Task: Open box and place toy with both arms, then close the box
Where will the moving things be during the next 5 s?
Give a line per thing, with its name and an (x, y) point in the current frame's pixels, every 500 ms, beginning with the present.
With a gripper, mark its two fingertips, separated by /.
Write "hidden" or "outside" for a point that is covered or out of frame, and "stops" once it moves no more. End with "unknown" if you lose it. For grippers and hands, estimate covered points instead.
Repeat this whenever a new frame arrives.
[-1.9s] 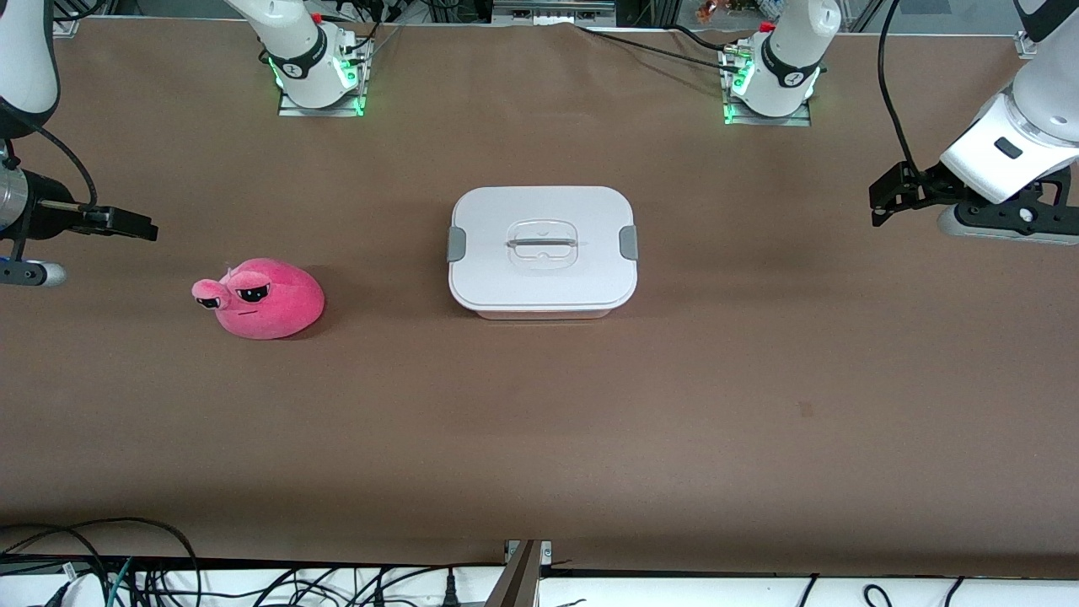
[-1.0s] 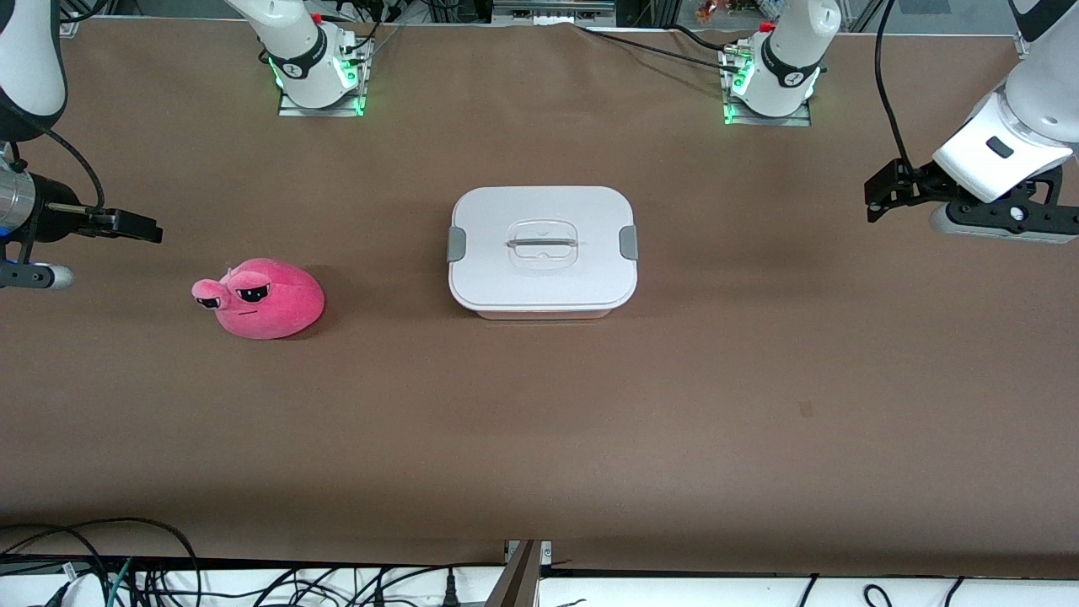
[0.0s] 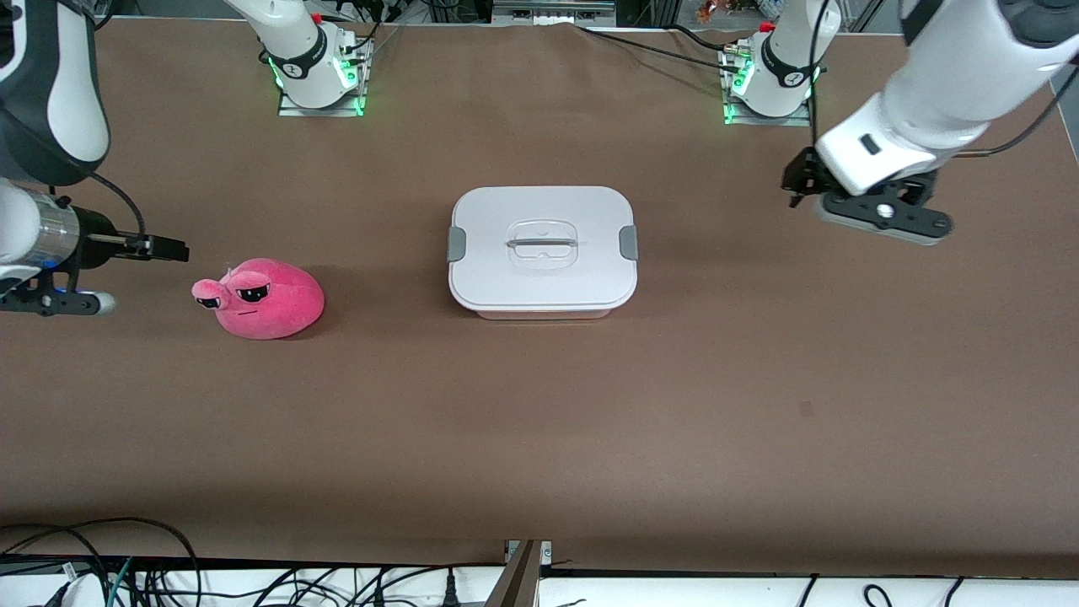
pink plush toy: (263, 298) (263, 298) (263, 298) (263, 298) (264, 299) (265, 300) (265, 302) (265, 302) (263, 302) (260, 293) (283, 288)
white box lid with grey clips: (543, 248) (543, 248) (543, 248) (543, 248) (543, 248) (543, 248) (543, 246) (544, 249) (584, 256) (670, 271) (776, 298)
robot's left gripper: (796, 202)/(863, 218) (702, 167)/(761, 195) (623, 161)/(669, 197) (551, 198)/(575, 243) (551, 214)/(562, 261) (545, 220)/(551, 250) (547, 235)/(547, 239) (547, 236)/(548, 240) (579, 235)/(580, 239) (676, 258)/(676, 263) (787, 292)/(787, 297)
robot's right gripper: (127, 251)/(184, 255) (162, 260)/(218, 261) (186, 264)/(238, 265) (199, 262)/(249, 262) (208, 268)/(257, 267) (213, 276)/(261, 274) (225, 280)/(258, 278) (241, 280)/(243, 280) (240, 281)/(242, 280) (231, 273)/(233, 273) (246, 267)/(248, 267)

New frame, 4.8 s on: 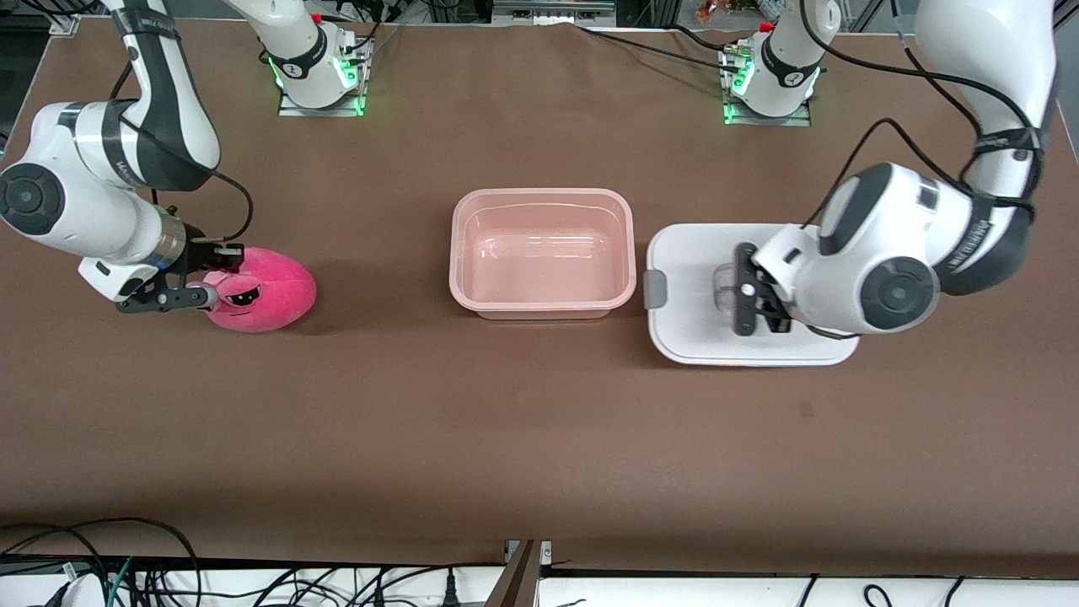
pink plush toy: (260, 288) (335, 287) (376, 250) (404, 236) (432, 223) (450, 215) (480, 224) (499, 242) (517, 260) stops
white box lid with grey clips: (752, 293) (830, 309) (846, 312) (846, 312) (846, 312) (846, 312) (846, 312) (843, 312) (840, 312) (780, 298) (705, 281)
robot's left gripper: (761, 286)/(760, 291) (839, 303)/(839, 307) (853, 305)/(853, 309) (853, 305)/(853, 310) (854, 305)/(854, 310) (853, 305)/(853, 310) (853, 305)/(853, 310) (852, 305)/(852, 310) (850, 306)/(850, 310) (804, 299)/(803, 303) (688, 257)/(688, 262)
robot's right gripper: (233, 268)/(235, 268) (306, 263)/(308, 263) (351, 223)/(354, 222) (394, 192)/(396, 191) (425, 187)/(426, 185) (469, 195)/(470, 194) (500, 221)/(512, 209) (506, 199)/(540, 166) (497, 196)/(532, 163) (430, 224)/(476, 197) (276, 269)/(342, 254)

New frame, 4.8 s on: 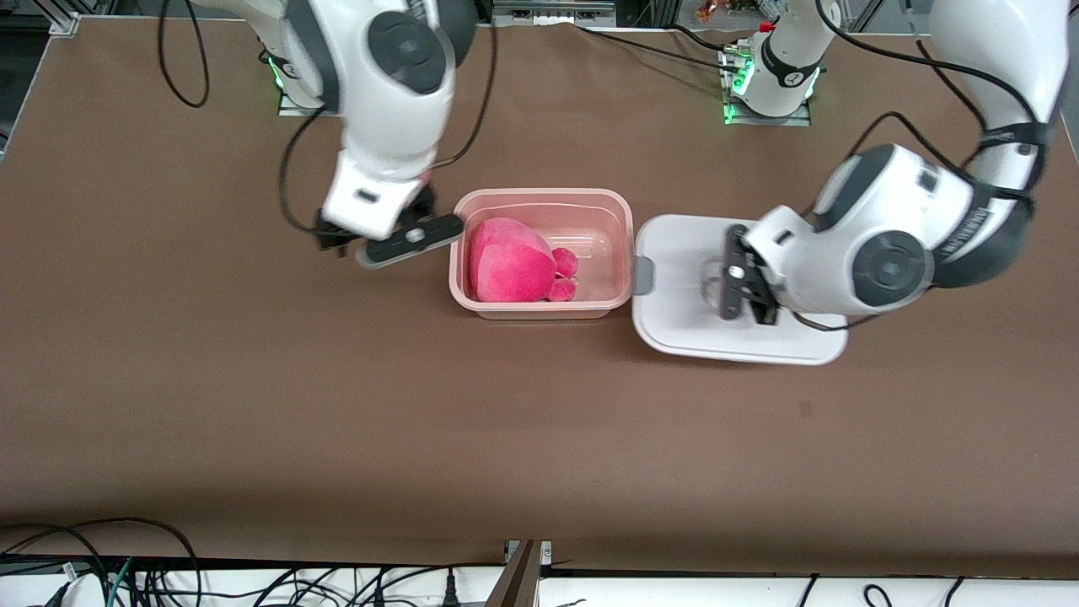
white box lid with grey clips: (742, 288) (662, 272) (583, 255) (545, 248) stops
robot's left gripper: (751, 282)/(751, 286) (617, 243)/(617, 248) (559, 234)/(560, 238) (549, 233)/(549, 237) (549, 237)/(549, 241) (549, 239)/(550, 243) (547, 236)/(547, 240) (546, 236)/(546, 240) (547, 222)/(548, 258) (584, 211)/(595, 262) (702, 221)/(732, 275)
robot's right gripper: (342, 250)/(402, 231) (221, 282)/(286, 274) (138, 285)/(197, 288) (102, 257)/(158, 268) (90, 227)/(145, 238) (106, 227)/(165, 237) stops

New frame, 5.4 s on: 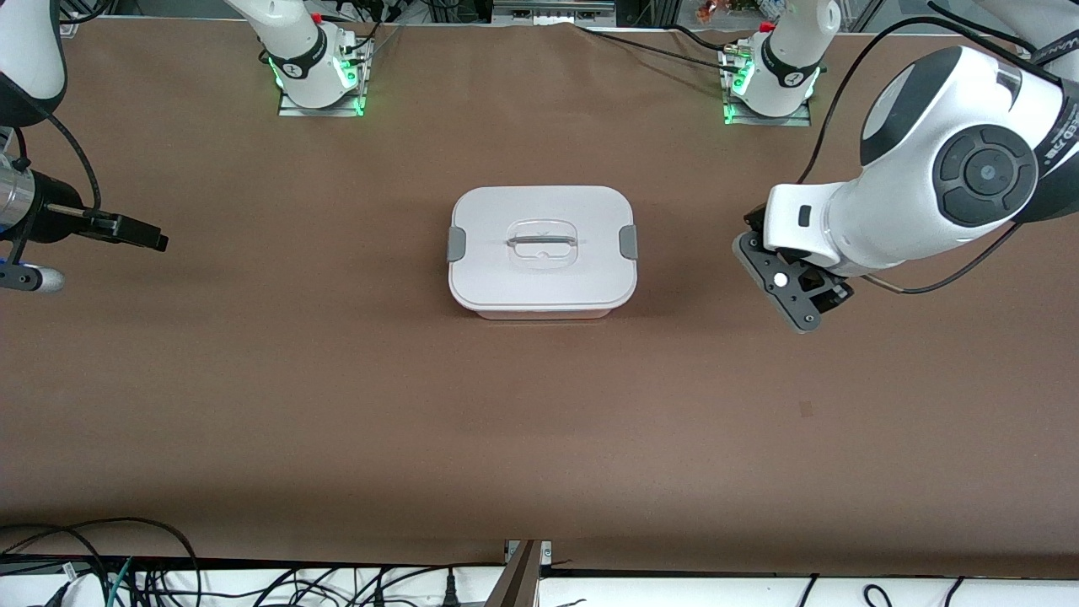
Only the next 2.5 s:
robot's left gripper: (750, 240)/(788, 292) (791, 257)/(843, 297) (836, 276)/(902, 295) (873, 254)/(943, 260) (883, 252)/(952, 255) (888, 247)/(958, 252)

